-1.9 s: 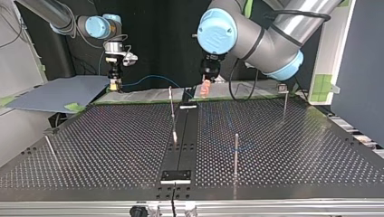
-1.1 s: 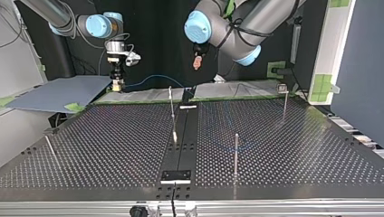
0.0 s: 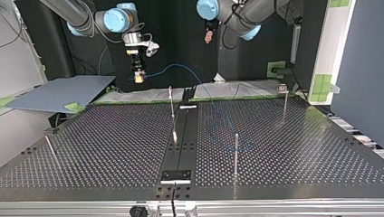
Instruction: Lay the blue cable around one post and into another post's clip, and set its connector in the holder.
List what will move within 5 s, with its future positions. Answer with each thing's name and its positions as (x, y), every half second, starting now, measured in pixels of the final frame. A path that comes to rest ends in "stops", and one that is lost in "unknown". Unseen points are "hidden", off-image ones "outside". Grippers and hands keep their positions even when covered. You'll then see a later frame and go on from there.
robot's left gripper: (210, 30) (203, 39) (198, 49) (194, 52) (188, 59) (183, 63) (181, 70) (179, 74) (176, 74) (177, 79) (181, 82)
robot's right gripper: (141, 78) (140, 78) (140, 78) (140, 78) (142, 77) (143, 76) (142, 76) (139, 77) (133, 80) (132, 85) (129, 88)

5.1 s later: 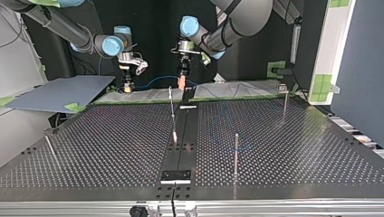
blue cable: (214, 109) (213, 110) (211, 110) (209, 111) (208, 112) (206, 113) (204, 114) stops
robot's left gripper: (182, 82) (181, 86) (186, 88) (186, 92) (185, 93) (186, 98) (191, 101) (192, 105) (192, 104) (187, 98) (179, 86)
robot's right gripper: (130, 88) (132, 87) (132, 92) (131, 96) (129, 98) (126, 99) (119, 100) (115, 103) stops

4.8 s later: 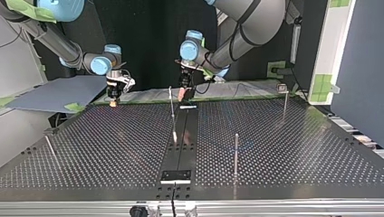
robot's left gripper: (183, 92) (176, 85) (176, 82) (174, 82) (173, 81) (172, 81) (180, 81) (190, 88) (204, 104) (216, 107) (232, 114)

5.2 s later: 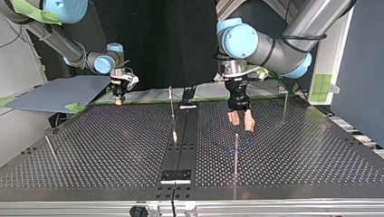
blue cable: (202, 112) (202, 112) (202, 112) (202, 112) (202, 112) (201, 113) (201, 114) (199, 114) (198, 115) (196, 115) (194, 116)
robot's left gripper: (240, 118) (245, 125) (243, 124) (252, 131) (250, 138) (250, 144) (250, 145) (252, 145) (251, 144) stops
robot's right gripper: (121, 100) (121, 100) (120, 100) (120, 101) (120, 101) (119, 101) (114, 101) (111, 104) (108, 101) (107, 104) (94, 110)

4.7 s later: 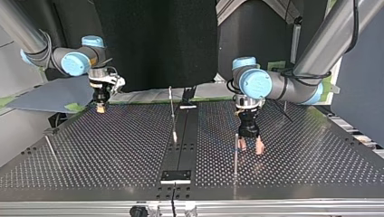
blue cable: (196, 116) (192, 117) (189, 118) (186, 119) stops
robot's right gripper: (103, 107) (87, 114) (64, 120) (51, 120) (51, 119) (46, 117) (41, 118) (50, 120) (47, 124) (49, 127) (50, 128)

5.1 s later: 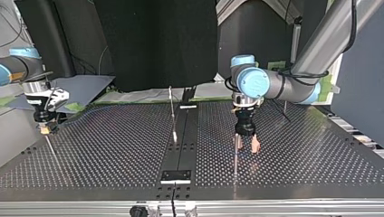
robot's left gripper: (245, 142) (245, 142) (245, 142) (245, 142) (246, 142) (246, 142) (247, 141) (249, 136) (243, 137) (240, 132) (240, 125)

